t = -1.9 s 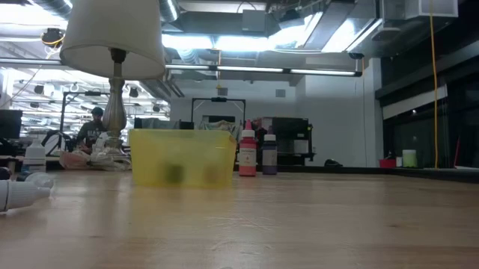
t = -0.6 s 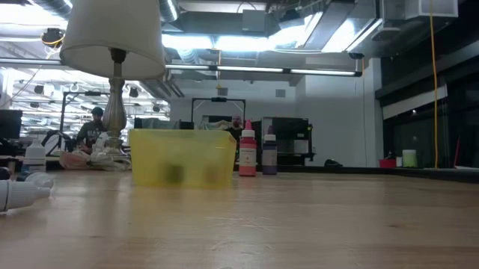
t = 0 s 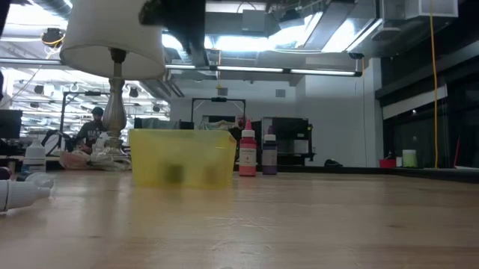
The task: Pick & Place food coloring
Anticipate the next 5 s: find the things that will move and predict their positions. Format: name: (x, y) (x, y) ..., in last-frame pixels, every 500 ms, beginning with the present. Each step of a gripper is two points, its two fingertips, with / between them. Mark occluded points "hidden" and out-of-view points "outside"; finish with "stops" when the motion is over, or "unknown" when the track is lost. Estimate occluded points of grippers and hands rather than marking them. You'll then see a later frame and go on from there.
small pale food coloring bottle: (201, 61) (201, 140) (199, 151) (197, 162) (196, 171) stops
robot's left gripper: (193, 56)/(198, 52) (196, 125)/(201, 124) (200, 147)/(205, 148) (197, 149)/(206, 150) (196, 146)/(206, 146) (197, 77)/(215, 64) (191, 9)/outside outside outside outside outside

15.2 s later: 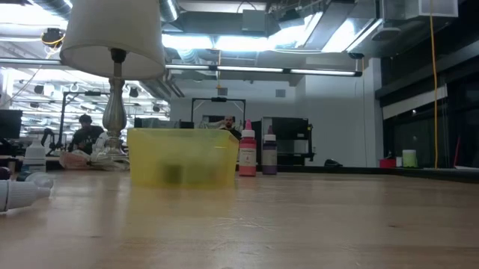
small dark food coloring bottle: hidden hidden hidden hidden hidden hidden hidden hidden (192, 16) (182, 96) (185, 152)
robot's right gripper: outside outside outside outside outside outside outside outside outside/(195, 4) (179, 77)/(183, 81) (183, 130)/(187, 132)

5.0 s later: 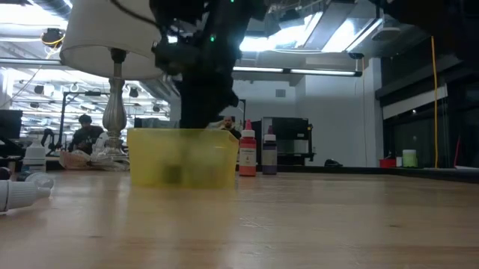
small dark food coloring bottle: (185, 152) (184, 165) (183, 172) stops
robot's right gripper: (183, 130)/(187, 132) (180, 143)/(187, 144) (192, 108)/(202, 110) (237, 9)/(247, 11) outside (390, 33)/(396, 38) (394, 60)/(398, 64) (376, 26)/(374, 36) (361, 62)/(360, 70) (355, 81)/(355, 86) (363, 71)/(364, 77)

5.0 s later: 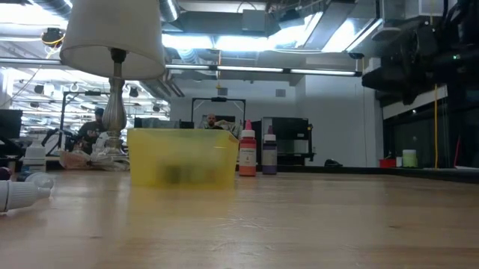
robot's left gripper: outside outside outside outside outside outside (52, 15)/outside (7, 101)/(18, 92) (2, 154)/(11, 156) (12, 200)/(22, 209) outside
robot's right gripper: (363, 71)/(364, 77) (370, 76)/(370, 81) (369, 80)/(369, 85) stops

